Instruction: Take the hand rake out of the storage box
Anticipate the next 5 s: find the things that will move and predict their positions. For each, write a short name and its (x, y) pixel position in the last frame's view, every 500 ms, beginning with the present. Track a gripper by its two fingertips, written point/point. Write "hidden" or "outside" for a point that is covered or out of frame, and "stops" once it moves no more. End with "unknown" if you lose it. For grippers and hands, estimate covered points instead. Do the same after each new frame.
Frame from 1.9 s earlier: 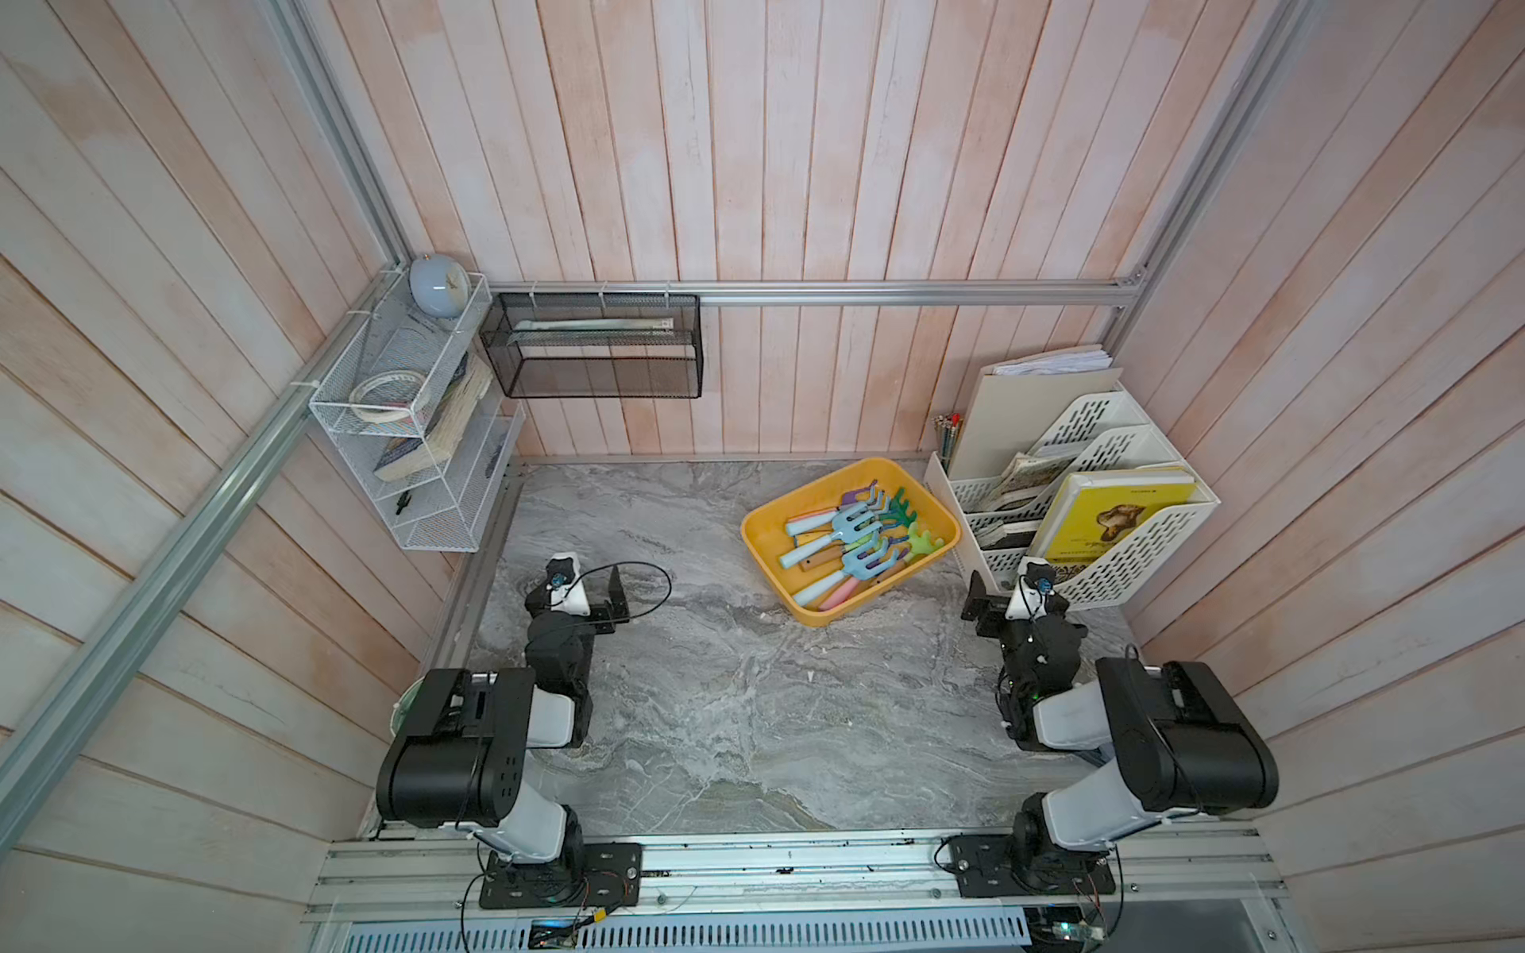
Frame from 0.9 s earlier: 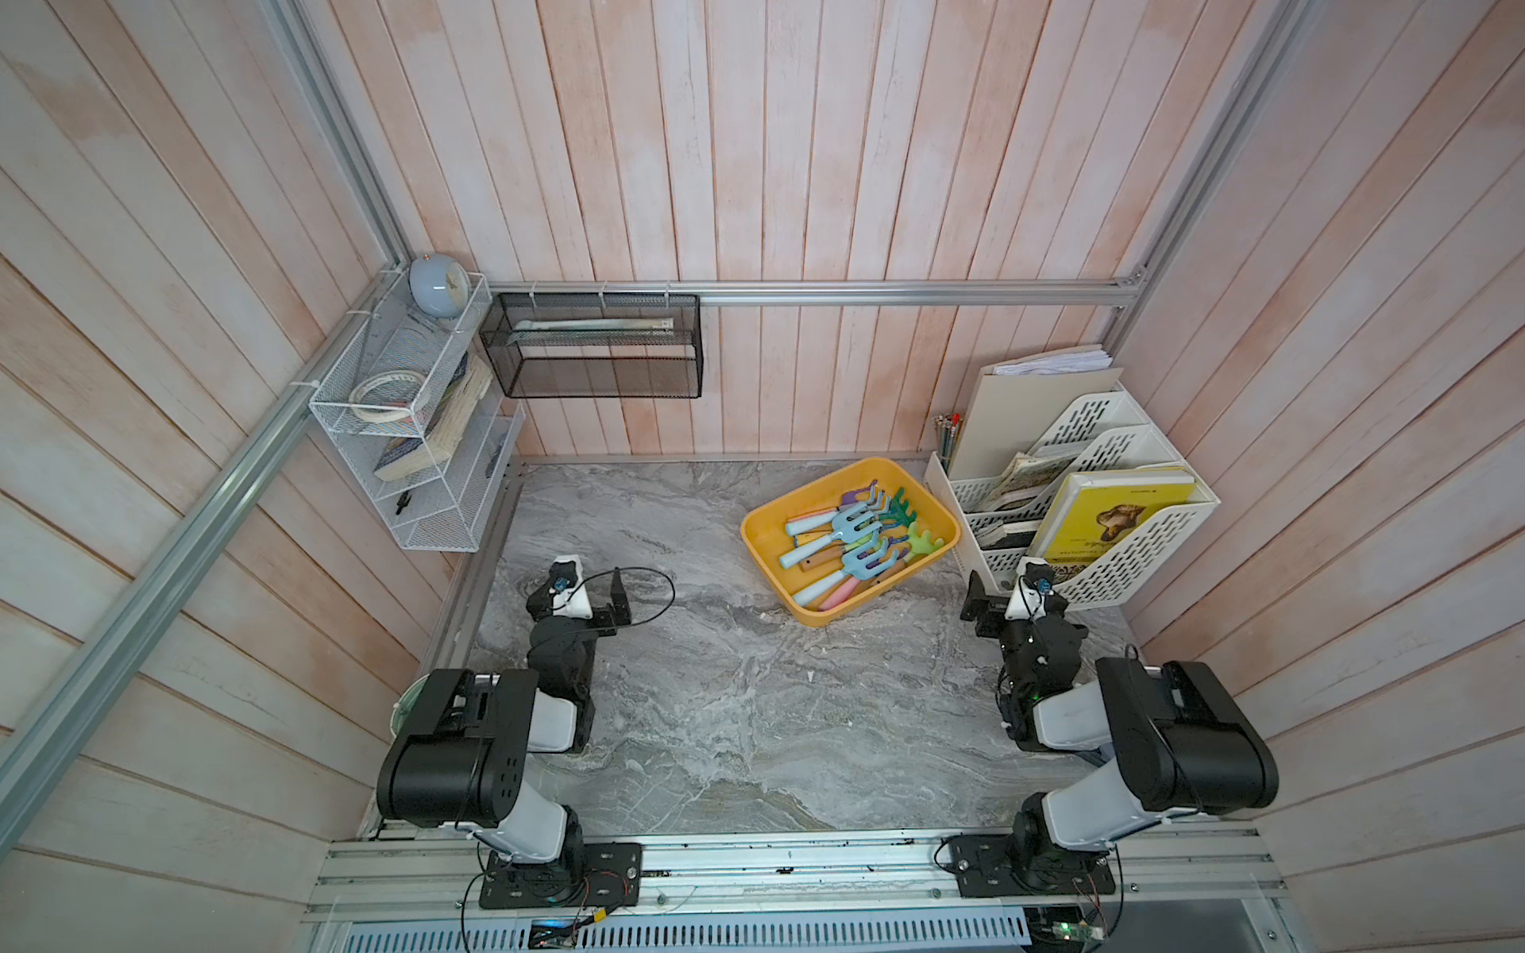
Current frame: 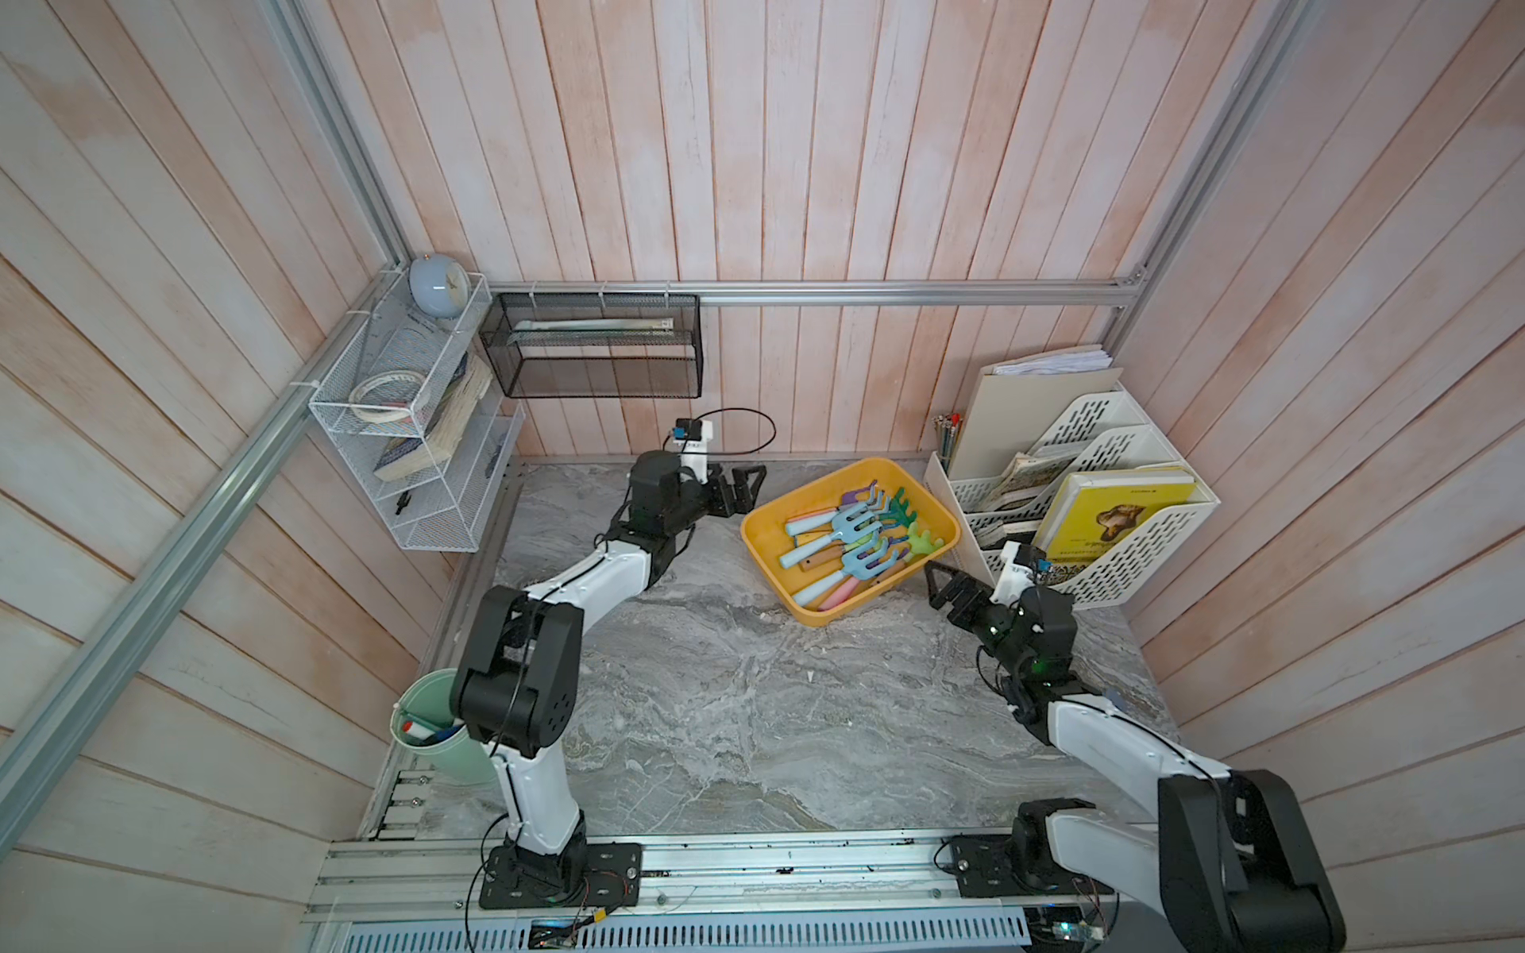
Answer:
yellow storage box: (848, 541) (848, 541) (825, 548) (804, 555) (821, 559) (844, 556) (829, 561) (830, 560) (841, 556) stops
light blue hand rake: (832, 536) (832, 536) (812, 550) (794, 563) (802, 572) (822, 572) (810, 576) (809, 577) (820, 573) stops
light blue hand rake: (834, 515) (834, 515) (804, 526) (777, 537) (781, 550) (801, 549) (788, 552) (788, 553) (800, 547) stops
robot's left gripper: (721, 466)/(764, 470) (741, 490)/(784, 498) (708, 491)/(755, 499) (677, 519)/(724, 522) (679, 516)/(725, 518) (690, 517)/(735, 521) (710, 518)/(757, 524) (728, 518)/(778, 524) (793, 537)/(828, 545) (820, 566)/(840, 571) (822, 567)/(832, 570)
robot's right gripper: (929, 564)/(964, 582) (899, 560)/(927, 580) (894, 555)/(903, 561) (868, 548)/(874, 551) (865, 533)/(870, 534) (899, 528)/(904, 528) (882, 531)/(887, 532) (879, 533)/(884, 533) (894, 519)/(925, 524) (914, 526)/(964, 539) (914, 526)/(962, 540)

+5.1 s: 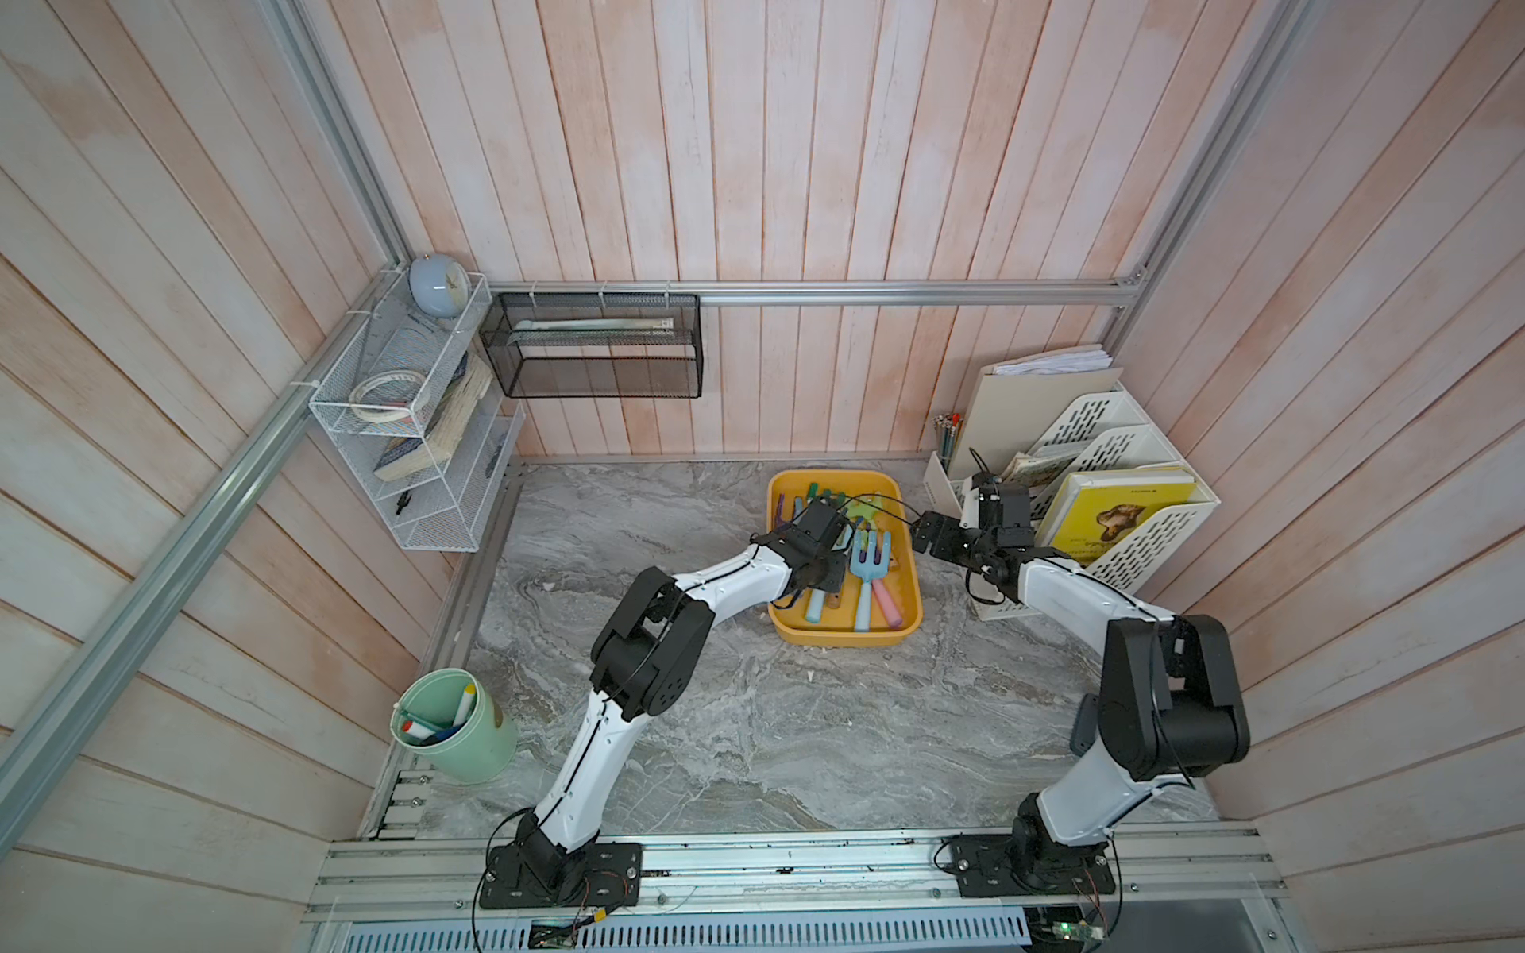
light blue hand rake: (824, 572) (822, 569) (822, 550) (824, 550) (841, 541) (834, 534) (834, 532) (826, 525) (788, 513) (748, 506) (700, 523)
robot's left gripper: (823, 567)/(832, 569) (819, 567)/(828, 570) (825, 545)/(831, 547) (831, 548)/(837, 550) (768, 536)/(813, 550) (793, 533)/(845, 564) (803, 528)/(849, 556) (814, 543)/(826, 551) (793, 547)/(806, 554) (729, 537)/(740, 541) (697, 558)/(704, 555)
robot's right gripper: (912, 527)/(959, 542) (893, 529)/(923, 544) (873, 524)/(882, 532) (846, 512)/(852, 514) (858, 503)/(859, 504) (865, 493)/(867, 494) (859, 494)/(860, 495) (850, 486)/(854, 488) (825, 484)/(845, 494) (843, 477)/(871, 494) (871, 493)/(900, 512)

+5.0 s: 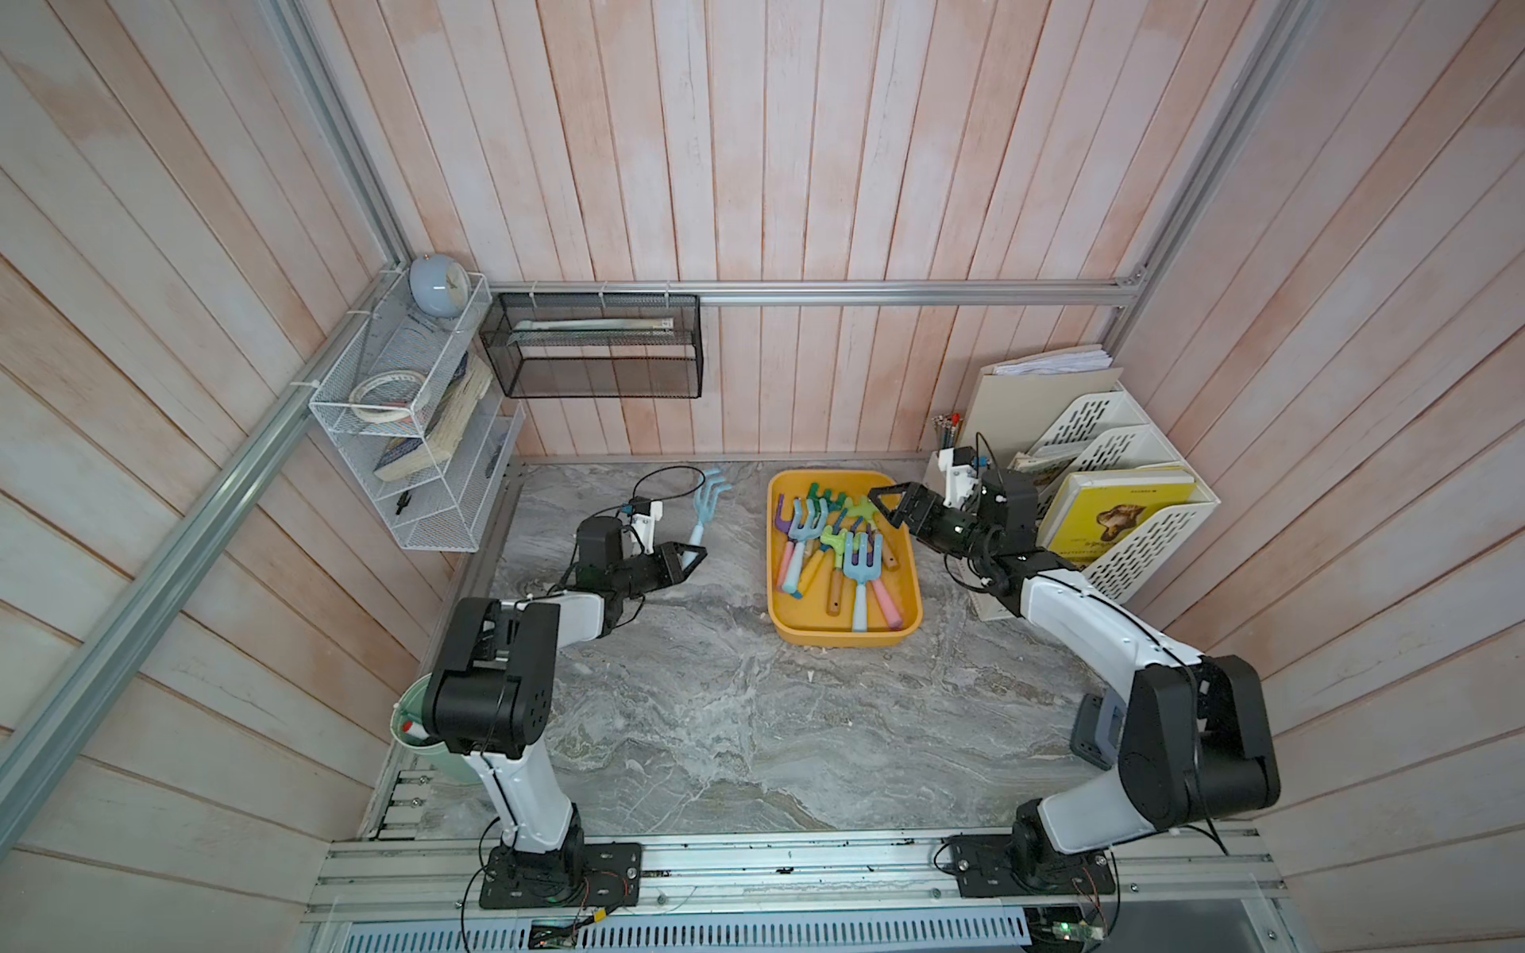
light blue hand rake: (701, 522) (691, 544) (687, 546) (679, 549) (679, 550) (681, 553) (677, 553) (614, 548) (577, 541) stops
robot's left gripper: (698, 554)/(706, 552) (689, 574)/(697, 569) (687, 571)/(695, 566) (683, 577)/(693, 571) (677, 575)/(694, 564) (663, 574)/(705, 559) (669, 571)/(683, 569) (612, 565)/(624, 564) (569, 555)/(581, 556) (559, 556)/(594, 557) (632, 507)/(689, 506)
robot's right gripper: (871, 493)/(900, 512) (869, 497)/(900, 515) (870, 498)/(901, 515) (869, 508)/(901, 525) (870, 512)/(901, 529) (871, 518)/(903, 536) (882, 520)/(913, 538) (888, 521)/(920, 540) stops

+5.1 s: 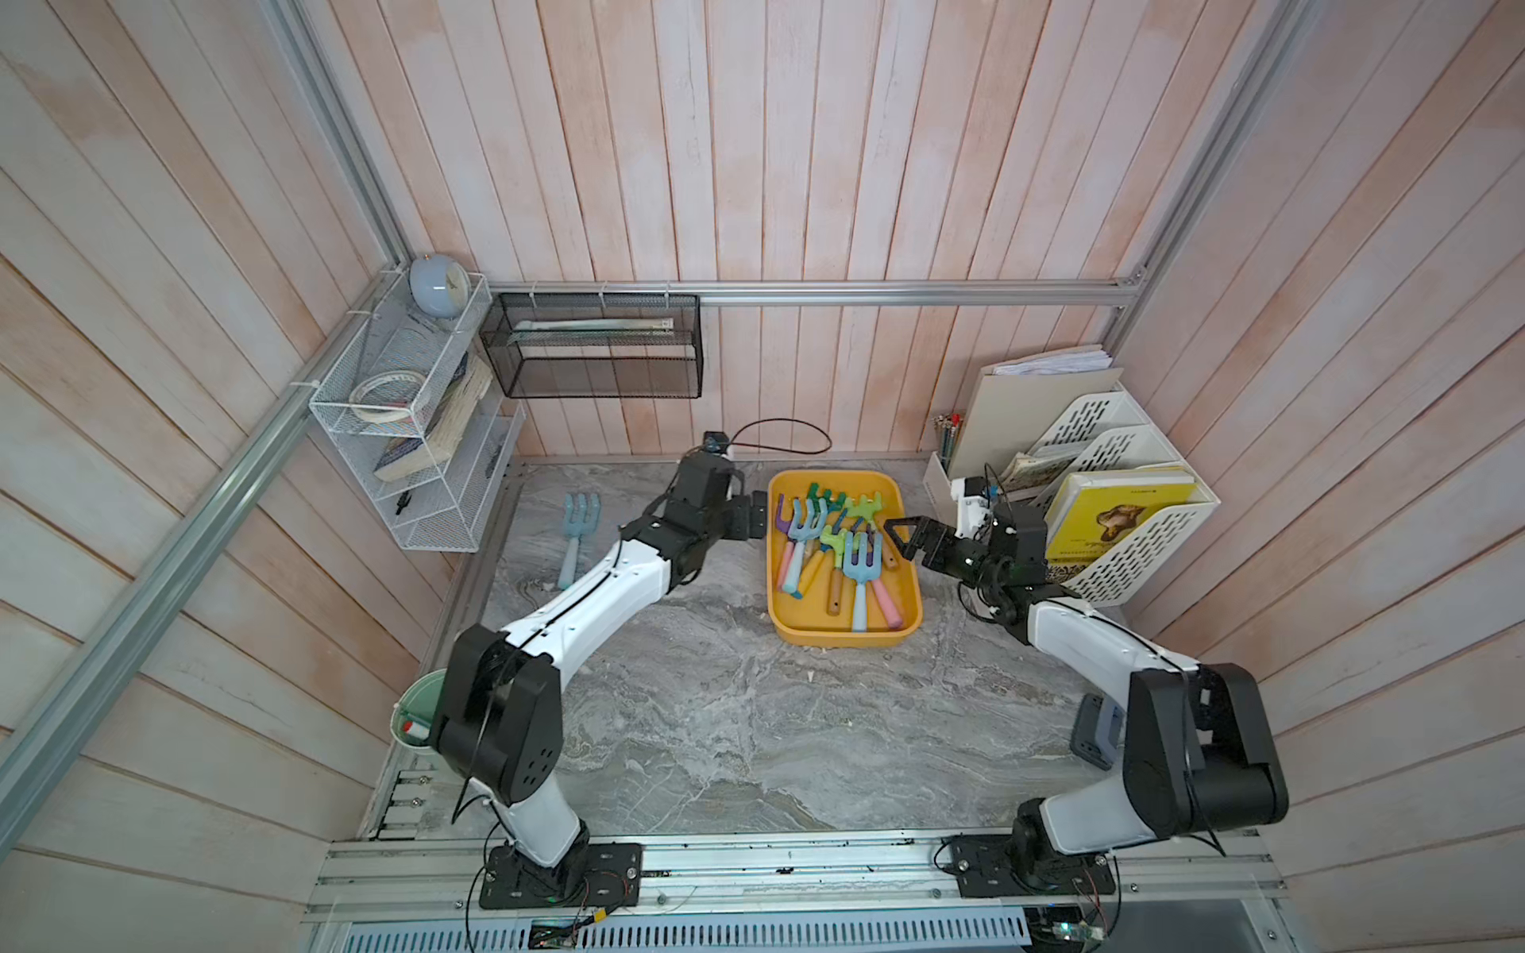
light blue hand rake: (803, 546) (803, 546) (803, 546) (807, 548) (805, 548) (755, 512) (636, 550) (627, 543) stops
robot's left gripper: (704, 498)/(761, 502) (786, 540)/(818, 546) (794, 545)/(819, 550) (803, 552)/(820, 557) (801, 551)/(812, 555) (752, 513)/(764, 517) (627, 561)/(639, 562) (616, 550)/(631, 553) (610, 551)/(633, 553) (606, 551)/(635, 549) (608, 558)/(624, 556)
robot's right gripper: (888, 524)/(922, 536) (923, 526)/(963, 542) (926, 526)/(967, 543) (926, 528)/(967, 544) (927, 531)/(968, 548) stops

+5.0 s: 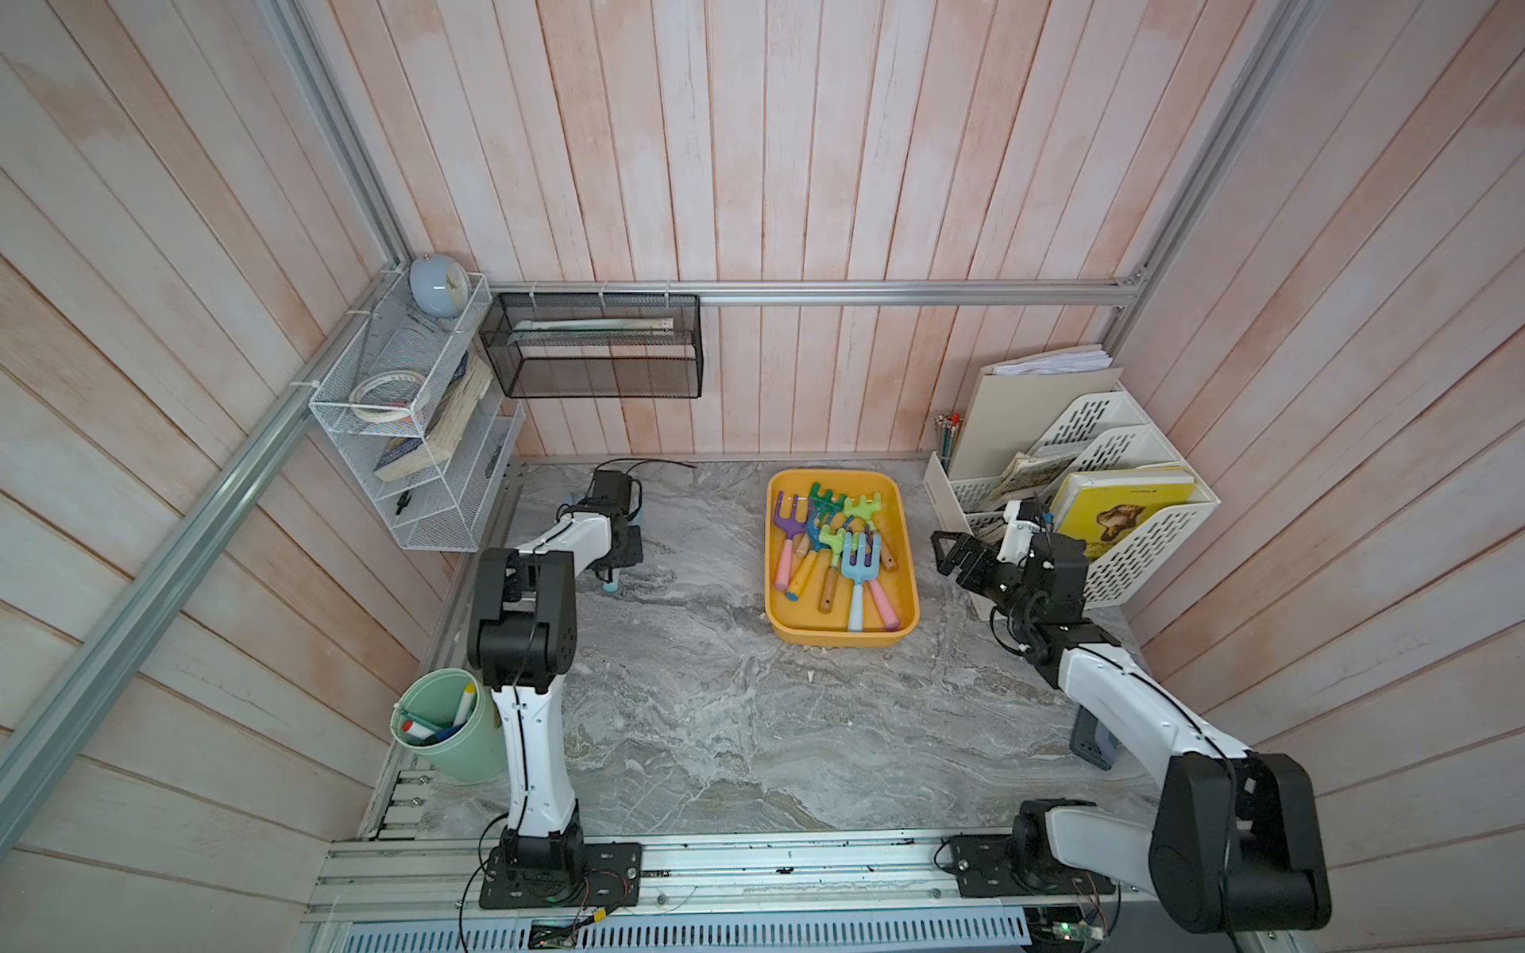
robot's left gripper: (608, 558)/(624, 556) (607, 554)/(625, 551) (598, 544)/(627, 540) (598, 550)/(623, 546) (597, 560)/(619, 556) (598, 560)/(616, 557) (591, 555)/(623, 550) (677, 490)/(735, 490) (786, 497)/(834, 508) (805, 547)/(822, 552) (801, 562)/(829, 571)

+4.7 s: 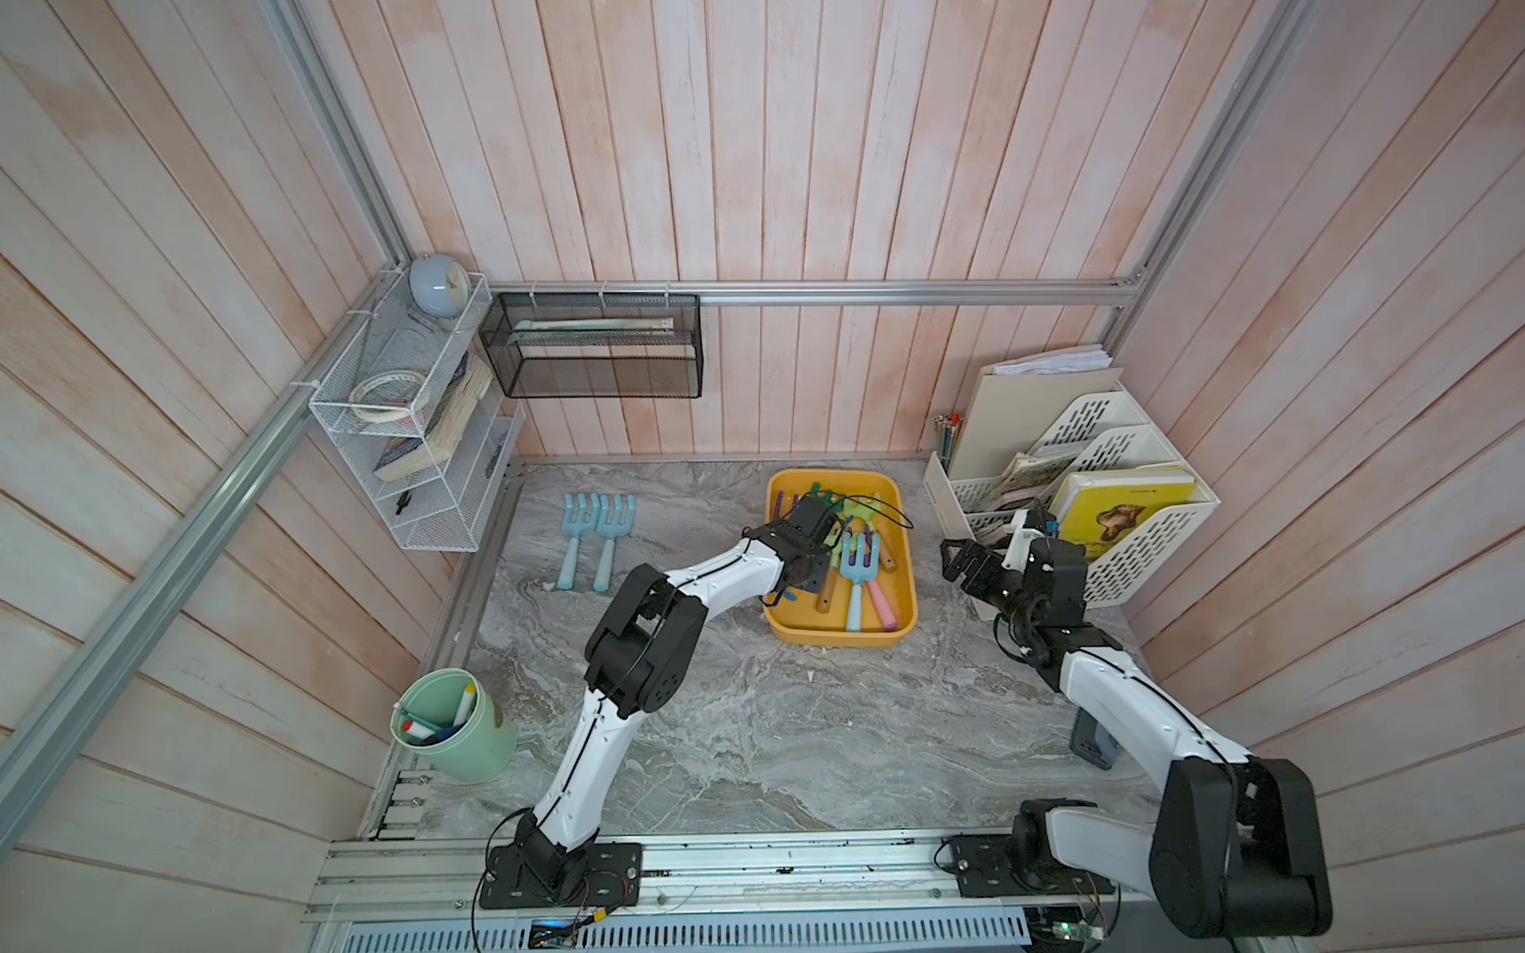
light blue hand rake: (855, 579) (855, 579) (857, 579) (858, 579) (835, 558) (798, 522) (708, 544) (656, 555) stops
robot's left gripper: (794, 565)/(814, 571) (821, 559)/(850, 568) (844, 582)/(871, 590) (842, 595)/(864, 601) (848, 590)/(859, 593) (786, 528)/(798, 530) (669, 553)/(680, 553) (651, 565)/(662, 565) (643, 567)/(654, 566) (647, 556)/(657, 555) (639, 542)/(667, 541)

